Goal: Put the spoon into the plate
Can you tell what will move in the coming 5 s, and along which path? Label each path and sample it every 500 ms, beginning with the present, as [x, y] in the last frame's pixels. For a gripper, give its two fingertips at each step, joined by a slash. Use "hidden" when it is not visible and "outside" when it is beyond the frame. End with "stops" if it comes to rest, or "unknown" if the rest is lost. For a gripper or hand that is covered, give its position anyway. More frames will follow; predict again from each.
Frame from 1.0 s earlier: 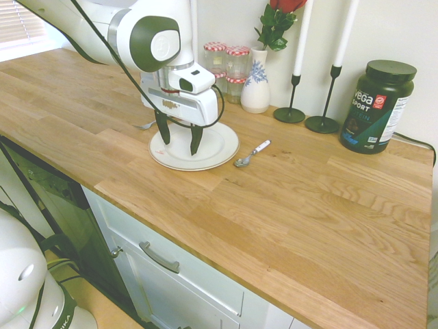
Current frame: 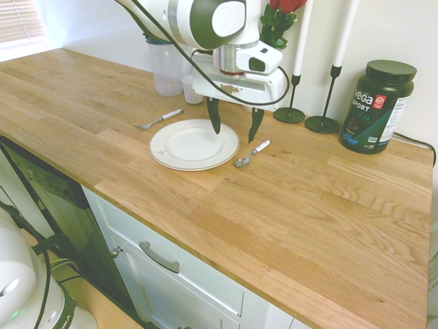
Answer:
metal spoon with white handle: [253, 154] [253, 154] [253, 154] [253, 154] [253, 154] [252, 151] [233, 123] [193, 132] [190, 135] [186, 138] [183, 140]
robot gripper: [218, 134]/[250, 143] [250, 139]/[278, 150] [250, 142]/[274, 151] [254, 146]/[268, 152] [257, 151]/[262, 153] [256, 147]/[261, 149] [237, 118]/[243, 120] [198, 128]/[204, 130] [193, 130]/[199, 132] [189, 133]/[195, 135] [185, 134]/[192, 137]

